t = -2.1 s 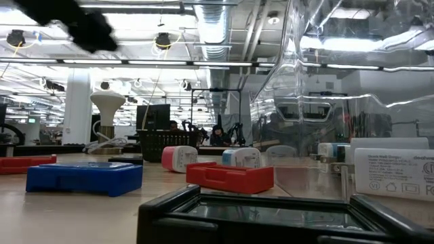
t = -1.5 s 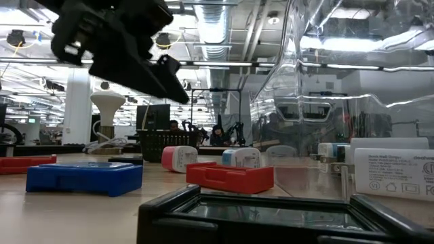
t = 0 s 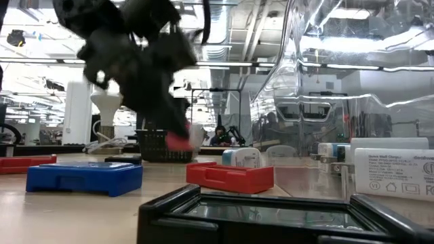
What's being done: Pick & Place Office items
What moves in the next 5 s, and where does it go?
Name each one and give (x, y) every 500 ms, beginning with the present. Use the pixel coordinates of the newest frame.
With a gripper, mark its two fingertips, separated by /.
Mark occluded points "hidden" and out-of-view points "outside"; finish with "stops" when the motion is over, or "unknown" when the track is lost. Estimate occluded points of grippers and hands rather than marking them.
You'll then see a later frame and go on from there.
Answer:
pink and white charger: (184, 138) (175, 7) (257, 42) (323, 74) (325, 87) hidden hidden hidden hidden hidden hidden
robot's left gripper: (196, 139)/(189, 136) (184, 9)/outside (296, 20)/(300, 3) (320, 82)/(329, 71) (323, 90)/(335, 79) (321, 70)/(335, 56) (230, 48)/(232, 33) (204, 87)/(203, 61) (225, 142)/(231, 131) (237, 156)/(244, 147) (233, 164)/(240, 158)

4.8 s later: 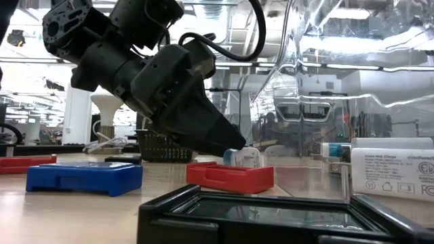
blue and white charger: (242, 159) (240, 159) (238, 159) (232, 155) (211, 131) (189, 107) (217, 22) (286, 30) (330, 51) (322, 109) (318, 161)
clear plastic bin: (351, 103) (356, 103) (360, 103) (363, 103) (363, 103) (363, 103) (363, 103) (363, 103) (363, 103) (364, 103) (368, 104)
robot's left gripper: (238, 156)/(244, 147) (239, 157)/(248, 147) (242, 165)/(251, 158) (261, 168)/(271, 161) (259, 169)/(264, 164) (234, 115)/(238, 108) (259, 22)/(262, 7) (330, 29)/(338, 12) (350, 70)/(361, 58) (351, 72)/(363, 58) (345, 76)/(355, 59)

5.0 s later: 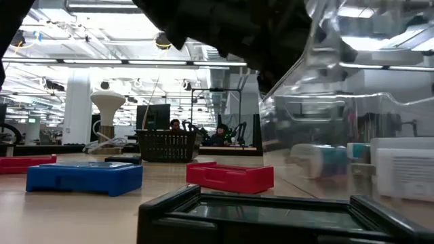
blue and white charger: (318, 161) (314, 161) (309, 160) (294, 160) (288, 160) stops
clear plastic bin: (368, 104) (368, 104) (363, 103) (349, 102) (343, 102) stops
red plastic case: (23, 165) (23, 165) (23, 165) (23, 165) (23, 165) (23, 165) (23, 165) (23, 165) (23, 165) (36, 164) (57, 163)
robot's left gripper: (345, 76)/(355, 59) (305, 94)/(305, 93) (292, 107)/(292, 107) (280, 110)/(280, 110) (281, 106)/(281, 106) (253, 16)/(254, 10) (104, 41)/(90, 13) (25, 106)/outside (17, 151)/outside (10, 173)/outside (31, 159)/(31, 158)

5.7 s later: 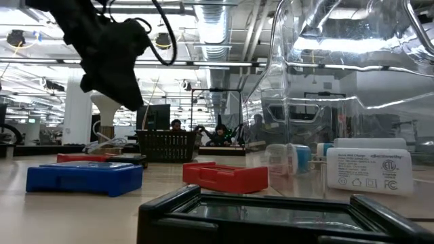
red plastic case: (87, 161) (87, 161) (87, 161) (87, 161) (88, 159) (104, 137) (157, 90) (175, 104) (178, 126) (176, 138) (174, 151)
robot's left gripper: (137, 110)/(141, 106) (94, 114)/(96, 100) (80, 156)/(85, 150) (74, 172)/(83, 169) (68, 173)/(72, 171) (93, 144)/(100, 138) (156, 86)/(164, 78) (168, 104)/(176, 99) (171, 130)/(179, 125) (173, 126)/(181, 120) (141, 82)/(122, 64)

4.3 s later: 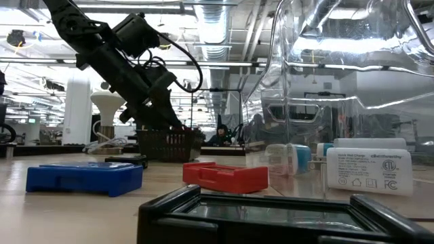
red plastic case: (176, 133) (175, 146) (174, 153) stops
black plastic case: (127, 161) (127, 161) (127, 161) (127, 161) (126, 161) (123, 162) (140, 158) (176, 130) (197, 89) (184, 85) (178, 124)
robot's left gripper: (170, 131)/(179, 126) (166, 103)/(170, 90) (144, 89)/(102, 84) (155, 124)/(91, 130) (150, 162)/(93, 173) (144, 169)/(108, 173) (142, 167)/(121, 167) (190, 142)/(184, 137) (201, 98)/(203, 91) (184, 89)/(191, 85) (174, 127)/(181, 125)

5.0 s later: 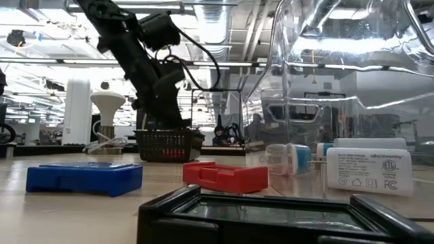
black plastic case: (178, 124) (172, 141) (172, 145) (172, 148) (172, 148) (172, 148) (172, 148) (172, 148) (172, 148) hidden (172, 148)
blue plastic case: (85, 178) (85, 178) (85, 178) (85, 178) (85, 178) (85, 178) (85, 178) (88, 178) (93, 178) (151, 154) (176, 97)
robot's left gripper: (174, 127)/(181, 125) (175, 140)/(182, 139) (181, 128)/(188, 125) (156, 44)/(133, 16) (77, 52)/outside (98, 133)/(40, 127) (97, 149)/(39, 151) (95, 162)/(31, 163) (102, 184)/(49, 196) (123, 176)/(110, 175) (174, 92)/(181, 88)

